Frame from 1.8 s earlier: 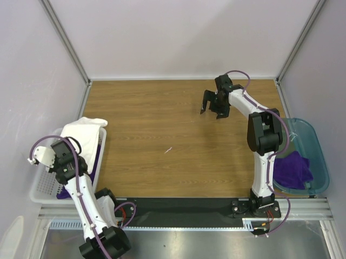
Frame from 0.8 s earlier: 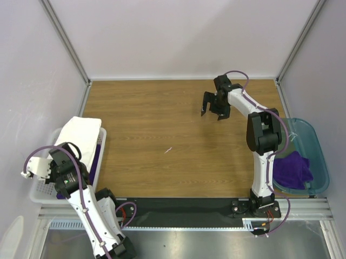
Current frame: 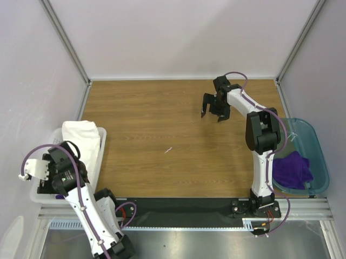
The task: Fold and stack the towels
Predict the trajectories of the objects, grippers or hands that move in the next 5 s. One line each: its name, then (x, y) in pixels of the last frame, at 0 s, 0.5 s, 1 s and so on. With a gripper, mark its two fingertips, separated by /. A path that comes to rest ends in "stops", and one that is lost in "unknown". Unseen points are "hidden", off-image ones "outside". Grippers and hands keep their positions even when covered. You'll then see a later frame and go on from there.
white towel: (79, 156) (79, 159) (79, 159) (79, 159) (79, 159) (79, 158) (80, 156) (81, 152) (82, 148) stops
white perforated basket: (69, 165) (69, 165) (69, 165) (69, 165) (69, 165) (69, 165) (70, 163) (71, 159) (72, 155) stops
folded purple towel: (78, 171) (78, 171) (78, 171) (78, 171) (78, 171) hidden hidden hidden hidden hidden (81, 159)
robot's left gripper: (56, 188)/(58, 167) (46, 168)/(55, 146) (66, 153)/(73, 134) (67, 159)/(70, 141) (73, 166)/(74, 158) (77, 154)/(79, 147) (82, 135)/(84, 128) (86, 130)/(88, 122) (84, 123)/(88, 114) (73, 107)/(83, 95) (66, 118)/(82, 104)
robot's right gripper: (202, 117)/(218, 121) (203, 112)/(218, 116) (204, 111)/(220, 115) (205, 112)/(221, 115) (205, 110)/(221, 114) (206, 111)/(222, 115) (206, 110)/(222, 114) (206, 111)/(222, 114) (208, 117)/(224, 120) (211, 111)/(227, 115) (213, 110)/(229, 115)

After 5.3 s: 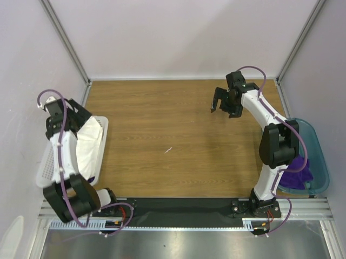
white towel: (82, 147) (82, 148) (82, 149) (82, 152) (82, 154) stops
robot's left gripper: (76, 128)/(88, 114) (79, 107)/(83, 103) (80, 113)/(85, 109) (81, 128)/(86, 124) (84, 143)/(89, 140) (67, 129)/(81, 120) (89, 126)/(106, 120) (100, 136)/(110, 134) (104, 141)/(106, 140) (96, 126)/(114, 122) (133, 101)/(153, 101)
robot's right gripper: (213, 112)/(229, 117) (215, 116)/(231, 121) (216, 116)/(232, 121) (216, 117)/(232, 123) (216, 117)/(232, 123) (216, 110)/(232, 116) (223, 95)/(240, 102) (228, 101)/(245, 109) (229, 99)/(246, 108) (252, 103)/(268, 115) (288, 150)/(295, 168)

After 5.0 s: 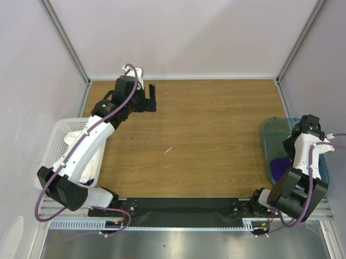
purple towel with white tag: (291, 170) (292, 167) (275, 122) (211, 113) (192, 149) (187, 157) (187, 157) (188, 157) (191, 155) (197, 157) (191, 142)
robot's left gripper: (136, 103)/(155, 103) (144, 109)/(162, 110) (146, 105)/(165, 108) (148, 112)/(166, 116) (147, 133)/(164, 132) (155, 147)/(164, 144) (154, 148)/(163, 146) (155, 147)/(165, 145) (164, 144)/(173, 142) (175, 149)/(176, 149) (165, 124)/(165, 124)
robot's right gripper: (288, 151)/(295, 169) (292, 163)/(292, 163) (288, 108)/(288, 108) (200, 107)/(200, 107) (183, 146)/(198, 141) (197, 133)/(211, 135) (185, 139)/(197, 140) (191, 140)/(191, 140) (208, 136)/(208, 136) (218, 141)/(218, 141) (222, 127)/(222, 127)

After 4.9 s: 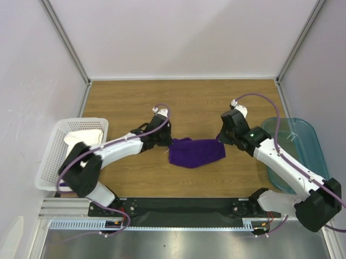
purple towel with white tag: (196, 152) (179, 119) (193, 150) (202, 155) (202, 155) (205, 155) (198, 158) (197, 159) stops
robot's left gripper: (171, 140)/(171, 140) (139, 114)/(139, 114) (153, 151)/(164, 152) (157, 152)/(167, 152) (167, 166)/(176, 167) (167, 154)/(167, 154) (155, 164)/(155, 164) (153, 166)/(153, 166) (153, 167)/(153, 167) (151, 163)/(151, 163) (151, 160)/(151, 160)
robot's right gripper: (221, 136)/(221, 136) (220, 115)/(220, 115) (231, 141)/(231, 141) (237, 152)/(237, 152) (236, 154)/(236, 154) (230, 149)/(239, 152) (209, 133)/(221, 135) (193, 130)/(203, 131) (193, 135)/(199, 135) (198, 135)/(198, 135) (196, 136)/(199, 136)

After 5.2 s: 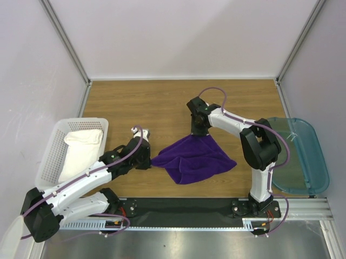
purple towel with white tag: (194, 160) (194, 160) (189, 151) (183, 135) (179, 129) (176, 124) (179, 129) (186, 142) (184, 130) (185, 124) (185, 127)
robot's left gripper: (151, 162)/(151, 162) (151, 163)/(151, 163) (151, 163)/(151, 163) (144, 124)/(144, 124) (111, 43)/(111, 43) (97, 67)/(97, 67) (131, 83)/(131, 83) (148, 93)/(148, 93) (153, 79)/(153, 79) (153, 70)/(153, 70) (153, 87)/(153, 87)
robot's right gripper: (194, 136)/(198, 136) (191, 137)/(198, 138) (196, 136)/(196, 136) (196, 94)/(196, 94) (234, 27)/(234, 27) (244, 49)/(244, 49) (231, 77)/(231, 77) (218, 91)/(218, 91) (212, 79)/(212, 79) (213, 68)/(213, 68) (216, 82)/(216, 82)

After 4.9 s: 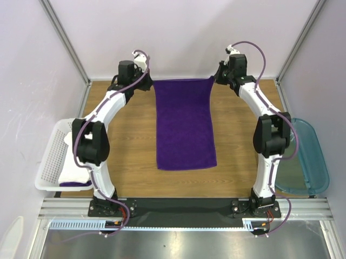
purple towel with white tag: (185, 125) (186, 134) (186, 141) (185, 143) (186, 145) (188, 147) stops
robot's left gripper: (153, 83)/(153, 83) (152, 112)/(152, 112) (150, 132)/(150, 132) (150, 140)/(150, 140) (151, 151)/(151, 151) (148, 152)/(156, 164) (149, 134)/(164, 143) (157, 173)/(168, 168) (166, 175)/(174, 169) (165, 174)/(171, 169) (164, 176)/(169, 172)
robot's right gripper: (214, 78)/(214, 78) (220, 103)/(220, 103) (220, 126)/(220, 126) (222, 140)/(222, 140) (223, 147)/(223, 147) (224, 154)/(225, 154) (217, 148)/(232, 153) (218, 150)/(229, 156) (221, 153)/(228, 157) stops

